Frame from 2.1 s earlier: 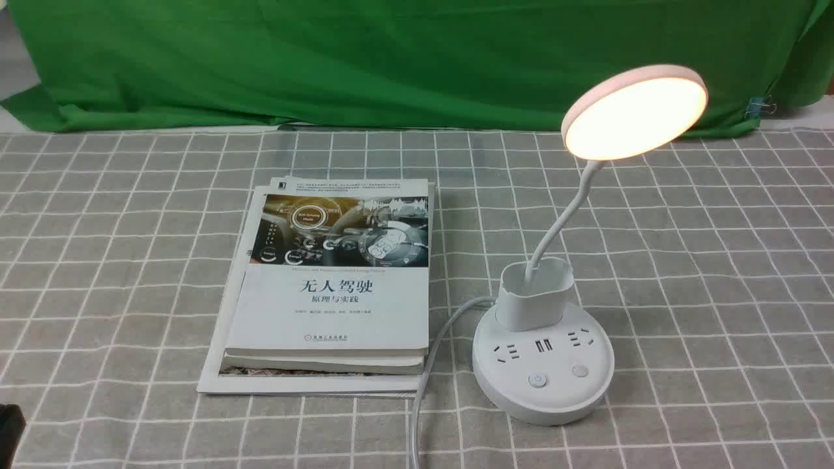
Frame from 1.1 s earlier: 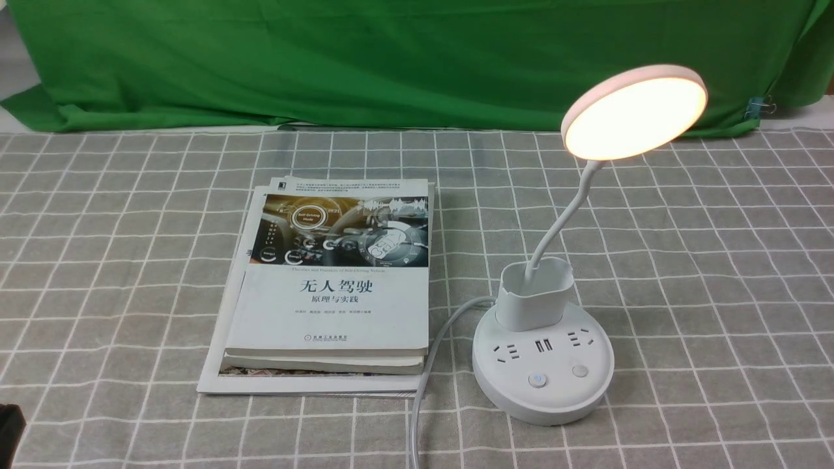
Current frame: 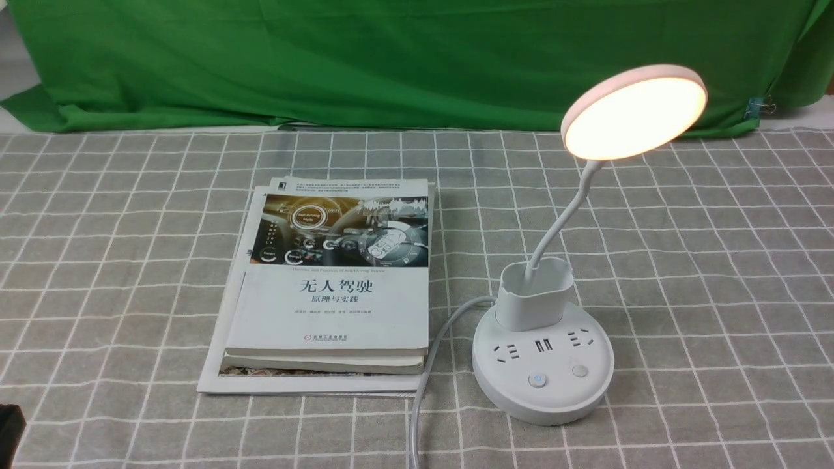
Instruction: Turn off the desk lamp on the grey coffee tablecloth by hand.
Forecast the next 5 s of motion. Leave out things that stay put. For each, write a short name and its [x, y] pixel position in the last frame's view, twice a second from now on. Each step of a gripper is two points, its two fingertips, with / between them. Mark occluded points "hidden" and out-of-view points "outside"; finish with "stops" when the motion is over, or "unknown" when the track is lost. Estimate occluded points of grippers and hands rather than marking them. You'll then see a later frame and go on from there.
robot's right gripper: outside outside [742, 392]/[761, 394] [692, 413]/[694, 412] [654, 378]/[656, 377] [594, 371]/[597, 370] [580, 362]/[582, 361] [578, 370]/[581, 369] [581, 348]/[583, 347] [579, 372]/[581, 370] [583, 341]/[585, 340]

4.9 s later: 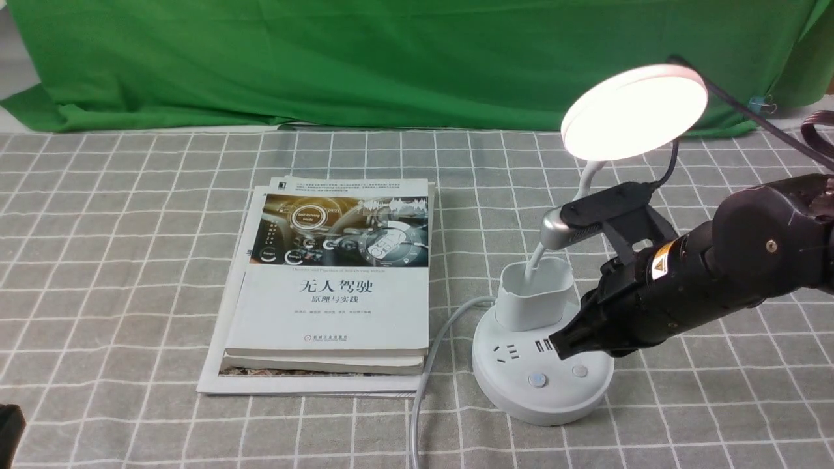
robot's right gripper: [582, 342]/[585, 341] [579, 368]/[581, 367] [599, 357]/[602, 356] [742, 313]/[745, 312] outside outside outside outside outside outside outside

